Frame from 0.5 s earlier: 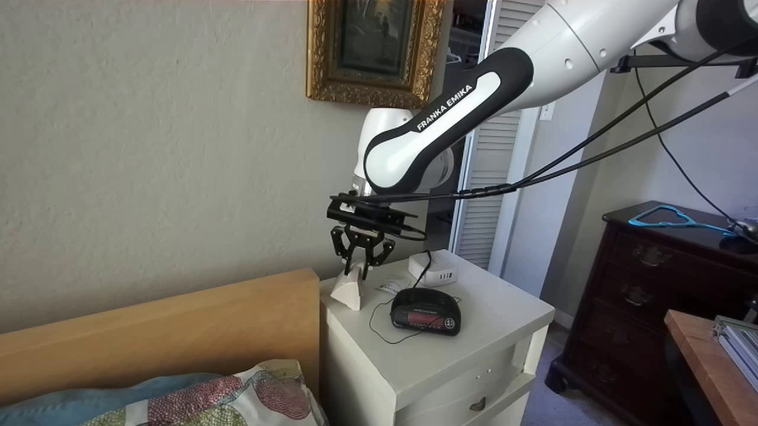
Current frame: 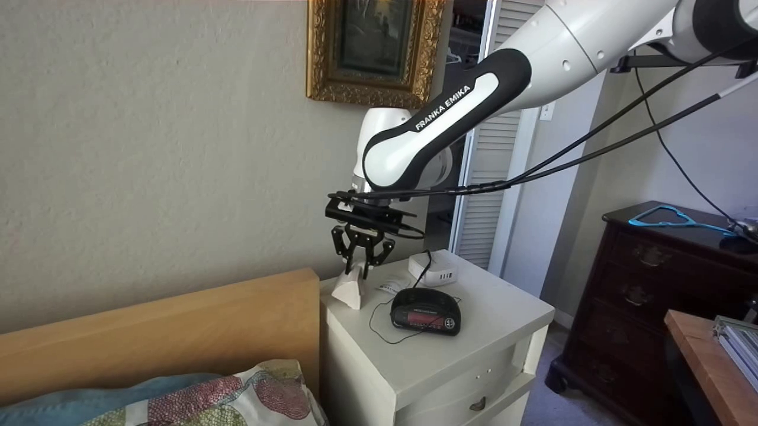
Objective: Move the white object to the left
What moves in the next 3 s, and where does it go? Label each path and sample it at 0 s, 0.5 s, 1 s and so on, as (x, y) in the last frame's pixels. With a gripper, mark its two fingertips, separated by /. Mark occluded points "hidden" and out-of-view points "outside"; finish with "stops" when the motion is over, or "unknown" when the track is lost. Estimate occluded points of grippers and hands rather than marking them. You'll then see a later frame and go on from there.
gripper: (364, 277)/(350, 273) (361, 276)/(346, 272) (356, 274)/(341, 270) (364, 274)/(332, 266) (363, 271)/(328, 260) (365, 269)/(331, 257) (391, 263)/(355, 252)

